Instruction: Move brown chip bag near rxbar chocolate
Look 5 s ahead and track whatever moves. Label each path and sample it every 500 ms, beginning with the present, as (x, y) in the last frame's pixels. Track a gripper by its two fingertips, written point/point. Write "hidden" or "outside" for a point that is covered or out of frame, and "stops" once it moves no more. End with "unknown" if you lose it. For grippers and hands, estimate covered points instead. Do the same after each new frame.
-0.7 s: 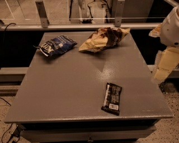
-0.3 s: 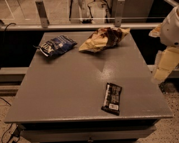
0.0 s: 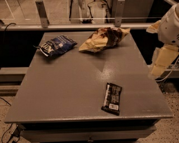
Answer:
brown chip bag: (104, 40) (104, 40) (104, 40) (104, 40) (104, 40) (103, 39) (103, 40) (105, 38) (111, 30) (119, 21) (128, 24)
robot gripper: (152, 77)/(147, 30) (137, 63)/(134, 20) (125, 56)/(123, 16) (114, 52)/(113, 16) (107, 52)/(107, 20) (103, 51)/(104, 26) (103, 47)/(103, 34) (106, 40)/(105, 35) (111, 31)/(110, 26) (118, 22)/(117, 17) (126, 25)/(125, 20)

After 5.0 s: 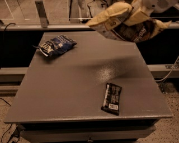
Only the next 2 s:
brown chip bag: (128, 24) (125, 41) (121, 51) (118, 62) (114, 80)
robot gripper: (126, 25)/(125, 20) (123, 42)/(122, 37) (119, 52)/(119, 47) (117, 58)/(116, 49) (118, 62)/(115, 40)

